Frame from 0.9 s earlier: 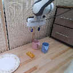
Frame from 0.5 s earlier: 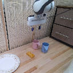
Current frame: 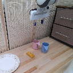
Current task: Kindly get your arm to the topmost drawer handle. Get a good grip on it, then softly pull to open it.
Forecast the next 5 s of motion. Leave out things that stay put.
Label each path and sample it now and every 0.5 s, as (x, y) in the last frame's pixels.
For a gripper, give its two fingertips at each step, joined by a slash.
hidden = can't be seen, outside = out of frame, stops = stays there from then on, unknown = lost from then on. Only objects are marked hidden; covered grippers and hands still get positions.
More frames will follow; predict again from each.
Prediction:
gripper: (41, 24)/(35, 25) (44, 23)/(38, 26) (46, 22)/(41, 26) (48, 21)/(44, 26) (50, 21)/(46, 26) (52, 19)/(49, 25) (58, 18)/(55, 25) (65, 16)/(62, 23) (69, 15)/(65, 22) (70, 16)/(67, 22) (70, 18)/(67, 22)

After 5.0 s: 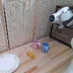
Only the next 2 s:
brown fabric drawer with metal handle: (65, 17) (65, 17) (64, 18) (63, 20) (61, 21)
gripper: (70, 18)/(67, 22) (69, 18)/(68, 19) (65, 20)/(65, 21) (64, 20)/(63, 21) (59, 23)/(59, 24)

